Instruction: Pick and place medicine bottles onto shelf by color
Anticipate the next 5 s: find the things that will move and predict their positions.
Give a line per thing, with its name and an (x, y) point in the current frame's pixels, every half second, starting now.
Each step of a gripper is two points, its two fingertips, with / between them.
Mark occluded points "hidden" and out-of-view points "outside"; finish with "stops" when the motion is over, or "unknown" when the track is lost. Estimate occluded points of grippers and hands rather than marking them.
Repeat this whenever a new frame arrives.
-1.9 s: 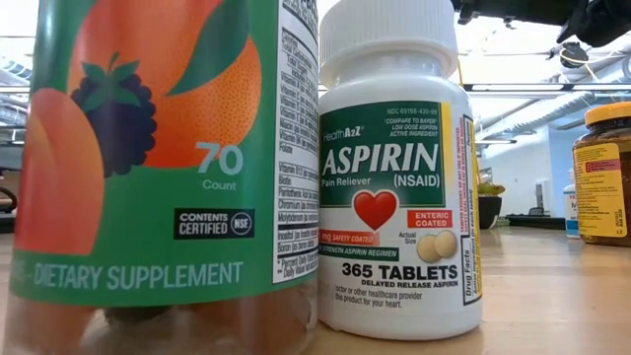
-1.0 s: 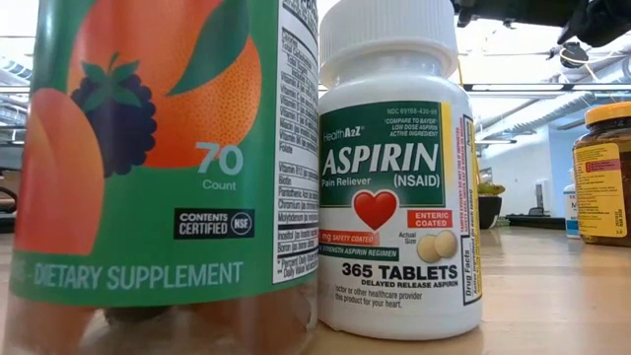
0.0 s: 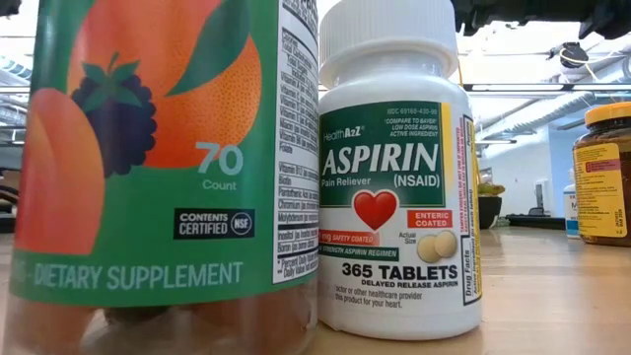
robot's left gripper: outside outside outside outside outside outside (64, 118)/(59, 105) (251, 18)/outside outside outside outside
robot's right gripper: outside/(416, 6) outside/(417, 7) outside/(418, 1) outside outside outside outside/(395, 1) outside outside outside outside

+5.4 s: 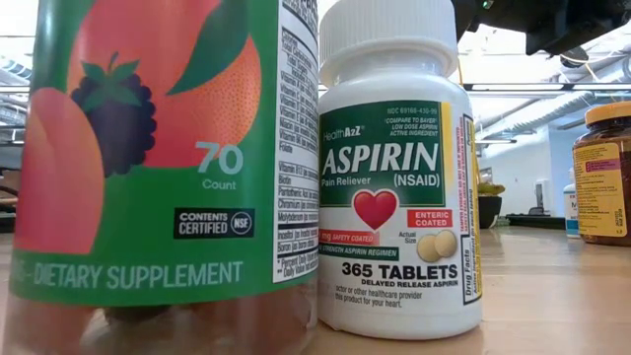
robot's left gripper: outside outside (307, 26)/(319, 21) (329, 50)/(351, 51) (341, 45)/(353, 48) (339, 49)/(351, 49) (355, 17)/outside outside outside outside (360, 20)/outside
robot's right gripper: outside outside (360, 14)/(359, 21) (365, 39)/(362, 54) (360, 40)/(356, 56) (357, 31)/(351, 50) (369, 9)/(350, 23) outside outside outside outside

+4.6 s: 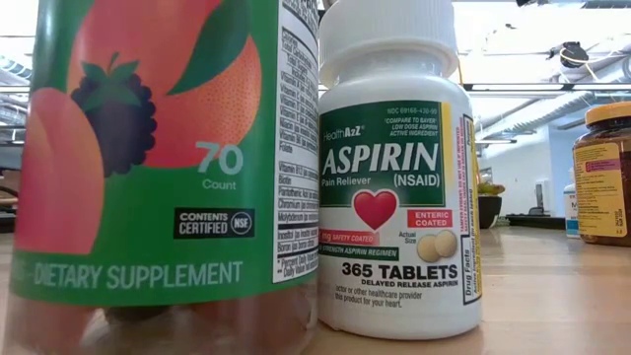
robot's left gripper: outside (352, 12)/outside (253, 13)/outside (219, 22)/(234, 19) (217, 31)/(231, 31) (253, 46)/(263, 45) (287, 49)/(300, 49) (292, 46)/(298, 44) (296, 8)/outside outside outside
robot's right gripper: outside outside (342, 15)/(343, 18) (313, 84)/(315, 85) (299, 120)/(301, 120) (297, 75)/(299, 85) (296, 46)/(295, 59) (294, 27)/(292, 40) outside outside outside

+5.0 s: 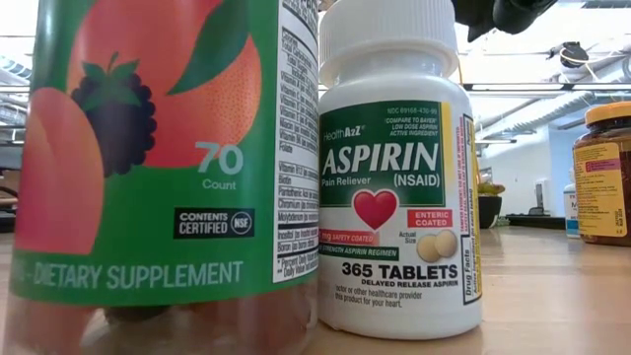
robot's left gripper: outside outside outside (219, 9)/outside (222, 16)/(240, 8) (231, 17)/(250, 9) stops
robot's right gripper: outside outside (316, 8)/(318, 15) (287, 96)/(290, 101) (286, 121)/(290, 125) (287, 117)/(293, 125) (313, 75)/(310, 91) (344, 75)/(323, 96) (313, 95)/(305, 107) (320, 150)/(310, 156) (303, 149)/(297, 157)

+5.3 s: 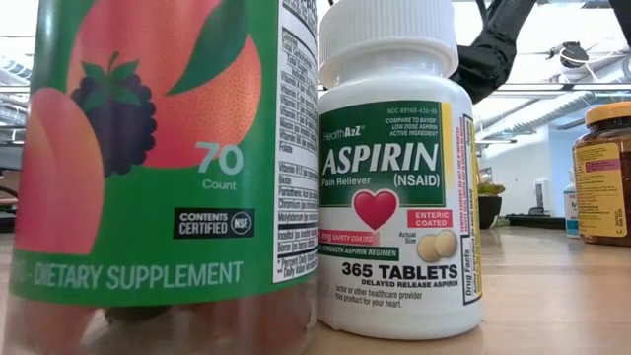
robot's right gripper: (304, 151)/(298, 158) (285, 70)/(282, 82) (282, 80)/(285, 85) (285, 109)/(289, 114) (292, 83)/(297, 92) (291, 58)/(285, 78) (279, 127)/(267, 146) (274, 99)/(266, 120) (267, 131)/(261, 147) (269, 139)/(264, 152) (275, 142)/(270, 153)

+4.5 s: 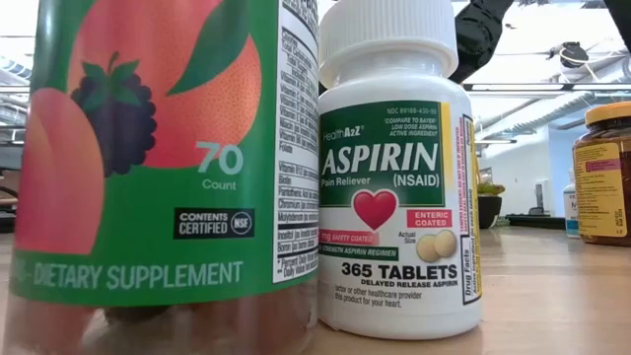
green-labelled gummy supplement bottle: (168, 163) (168, 163) (168, 163) (168, 163) (168, 163) (168, 163) (168, 163) (168, 163) (176, 154) (217, 112) (257, 71)
robot's left gripper: (239, 16)/(254, 6) (239, 16)/(254, 6) (239, 15)/(254, 4) (238, 16)/(253, 7) (238, 16)/(253, 7) (237, 19)/(252, 12) (221, 28)/(235, 16) (224, 4)/outside outside outside outside
robot's right gripper: (269, 139)/(264, 152) (275, 142)/(270, 153) (271, 60)/(276, 65) (274, 102)/(280, 105) (278, 97)/(285, 104) (303, 43)/(302, 59) (316, 1)/(299, 33) outside outside outside outside

